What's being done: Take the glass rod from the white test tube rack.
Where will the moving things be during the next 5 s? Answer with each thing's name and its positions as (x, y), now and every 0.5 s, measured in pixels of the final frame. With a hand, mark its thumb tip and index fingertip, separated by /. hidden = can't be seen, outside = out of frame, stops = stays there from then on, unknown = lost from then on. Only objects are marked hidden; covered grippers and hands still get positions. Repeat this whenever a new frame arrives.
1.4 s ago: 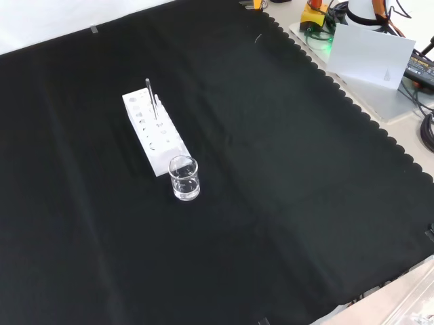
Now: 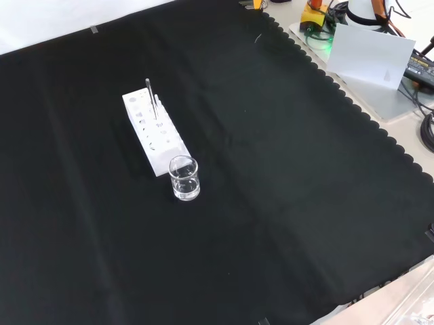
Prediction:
white robot hand: outside outside outside outside outside outside (169, 68)/(125, 66) (157, 78)/(120, 77) (156, 82)/(121, 81) (159, 88)/(124, 87) (158, 91)/(127, 90)

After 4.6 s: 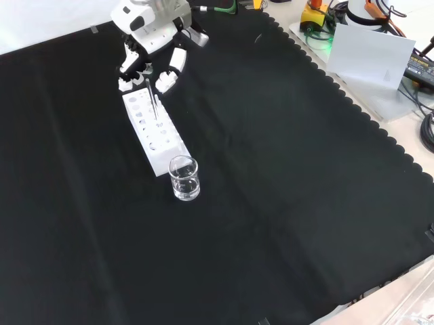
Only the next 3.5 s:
glass rod: (155, 112) (155, 112) (155, 112) (157, 112) (155, 108) (153, 95) (152, 77) (161, 60)
white robot hand: (159, 89)/(125, 88) (157, 91)/(128, 91) (159, 91)/(140, 91) (159, 91)/(151, 90) (157, 85)/(146, 84) (156, 73)/(144, 72) (160, 49)/(148, 46) (173, 27)/(162, 22)

